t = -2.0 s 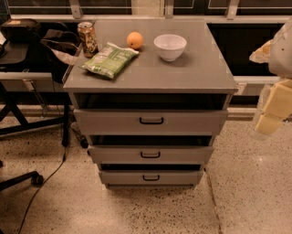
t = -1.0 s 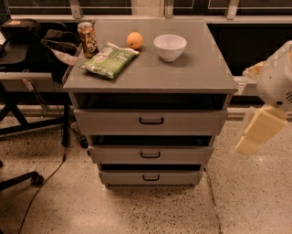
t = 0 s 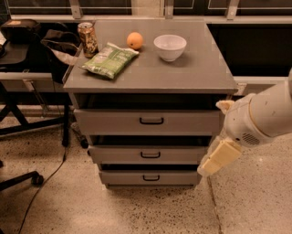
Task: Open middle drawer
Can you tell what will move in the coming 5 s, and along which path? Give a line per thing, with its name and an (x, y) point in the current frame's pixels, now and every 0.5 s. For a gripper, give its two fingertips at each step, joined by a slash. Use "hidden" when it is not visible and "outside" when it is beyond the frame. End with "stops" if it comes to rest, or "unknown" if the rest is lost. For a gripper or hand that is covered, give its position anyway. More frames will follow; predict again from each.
robot gripper: (217, 105)/(200, 172) (206, 111)/(195, 176) (206, 112)/(194, 178) (198, 126)/(185, 186) (192, 136)/(178, 188) (190, 139)/(178, 185) (184, 148)/(176, 173) (175, 161)/(175, 164) (169, 160)/(169, 163) (164, 159)/(163, 161) (161, 159)/(161, 161)

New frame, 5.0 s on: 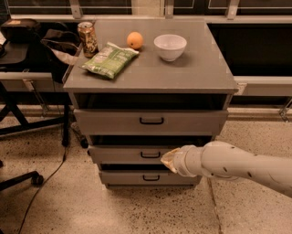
robot gripper: (161, 159)/(161, 161) (161, 158)/(161, 160) (161, 156)/(161, 158) (161, 153)/(161, 156) (162, 151)/(162, 153) (164, 148)/(164, 151) (165, 146)/(165, 148) (164, 146)/(164, 148) (164, 146)/(164, 149) (164, 145)/(163, 147) (163, 144)/(162, 146)

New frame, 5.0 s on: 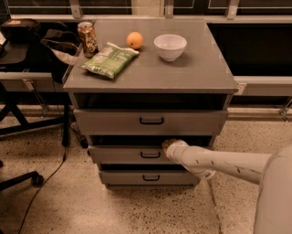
grey drawer with black handle: (151, 149) (151, 149) (151, 149) (151, 149) (151, 149) (151, 150) (151, 152) (151, 153) (151, 156) (151, 157) (151, 159)
robot gripper: (163, 144)/(162, 146) (159, 140)/(158, 142) (157, 138)/(156, 140) (157, 139)/(156, 141) (156, 140)/(156, 142) (157, 141)/(156, 144) (158, 143)/(157, 145) (158, 144)/(158, 147) (160, 147)/(159, 149) (164, 151)/(163, 153) (164, 154)/(163, 156)

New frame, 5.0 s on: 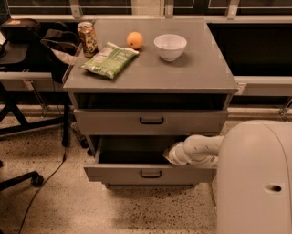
grey drawer with black handle: (151, 159) (151, 162) (151, 168) (151, 173) (151, 174) (151, 175) (151, 176) (151, 181) stops
robot gripper: (164, 154)/(163, 156) (164, 159)/(164, 161) (166, 167)/(166, 169) (168, 173)/(168, 176) (169, 178)/(169, 180) (171, 182)/(170, 185) (173, 186)/(173, 188) (174, 190)/(173, 193) (172, 186)/(172, 189) (172, 186)/(172, 189) (176, 178)/(168, 196)

